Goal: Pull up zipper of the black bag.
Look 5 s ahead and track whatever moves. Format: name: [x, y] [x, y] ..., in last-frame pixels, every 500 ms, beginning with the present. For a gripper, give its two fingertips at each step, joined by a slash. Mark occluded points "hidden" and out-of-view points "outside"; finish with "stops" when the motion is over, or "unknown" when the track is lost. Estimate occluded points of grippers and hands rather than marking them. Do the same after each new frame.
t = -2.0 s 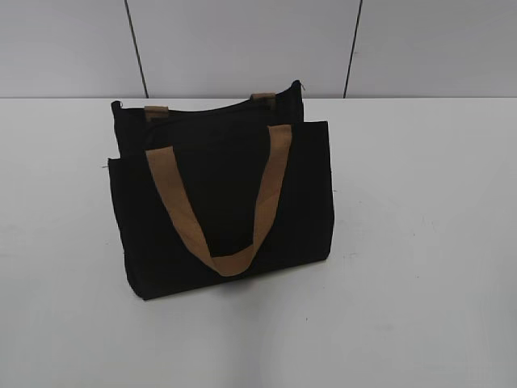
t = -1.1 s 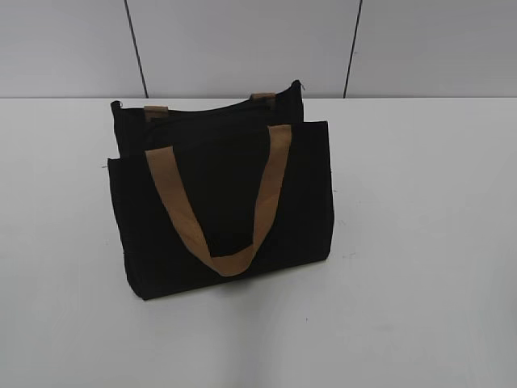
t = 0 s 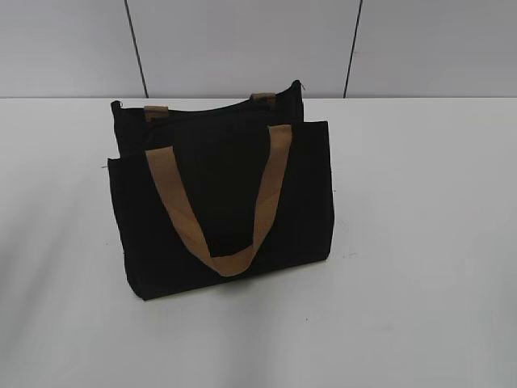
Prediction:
robot's left gripper: outside outside/[8, 155] [65, 201]/[95, 211] [85, 213]/[113, 223] [98, 219]/[125, 230] [100, 203]/[128, 214] [121, 213]/[146, 226] [126, 229]/[147, 239] [129, 221]/[148, 230] [128, 216]/[147, 225] [137, 210]/[150, 216]

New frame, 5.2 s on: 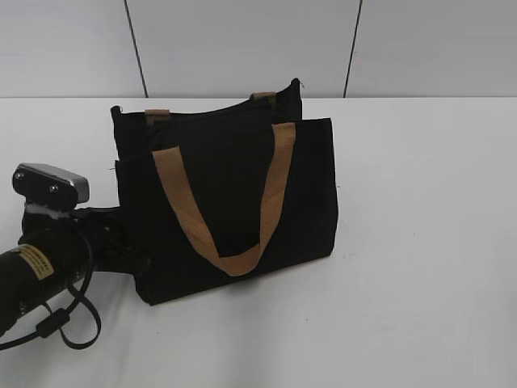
metal zipper pull with ring: hidden [88, 122] [109, 125] [129, 128] [130, 125] [131, 121] [132, 119] [132, 119] [132, 118] [132, 116] [134, 112]
robot's left gripper: [141, 212]/[142, 212] [97, 136]/[99, 136] [75, 105]/[76, 106] [95, 73]/[96, 73] [98, 79]/[99, 79] [99, 66]/[100, 67] stops
robot's right gripper: outside outside outside outside [473, 255]/[490, 217] [292, 186]/[307, 158] [165, 155]/[182, 129] [143, 134]/[159, 116] [136, 136]/[148, 124] [122, 149]/[134, 136] [124, 133]/[137, 122]

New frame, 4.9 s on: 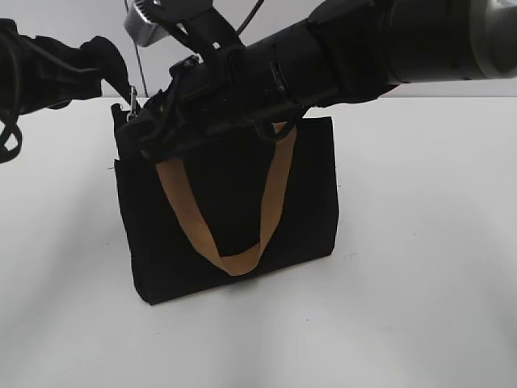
metal zipper pull with ring: [134, 112] [133, 112] [134, 120] [128, 130] [128, 131] [174, 117] [246, 106] [289, 104] [291, 108] [278, 113] [278, 113]
robot's left gripper: [99, 65]/[100, 65] [99, 73]/[101, 73] [88, 140]/[89, 141] [69, 169]/[70, 170] [65, 174]/[67, 175] [59, 182]/[61, 182] [52, 190]/[54, 191] [52, 190]/[54, 191] [61, 203]/[72, 208] [47, 218]/[82, 222] outside
robot's right gripper: [124, 135]/[138, 124] [132, 129]/[132, 129] [142, 135]/[142, 135] [134, 139]/[134, 139] [128, 141]/[128, 141] [195, 110]/[195, 110] [263, 98]/[263, 98] [317, 101]/[317, 101] [305, 88]/[318, 87] [329, 134]/[348, 124] [396, 184]/[418, 168]

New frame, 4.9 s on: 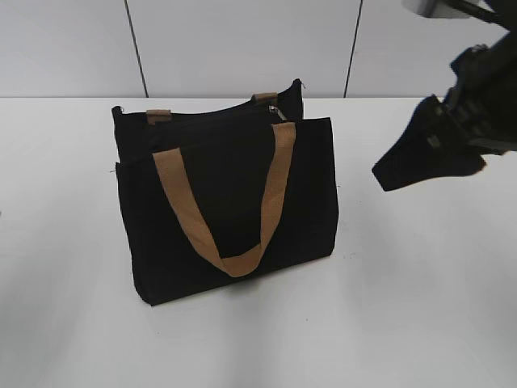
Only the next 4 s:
robot's right gripper: [380, 180]/[402, 166] outside outside stops

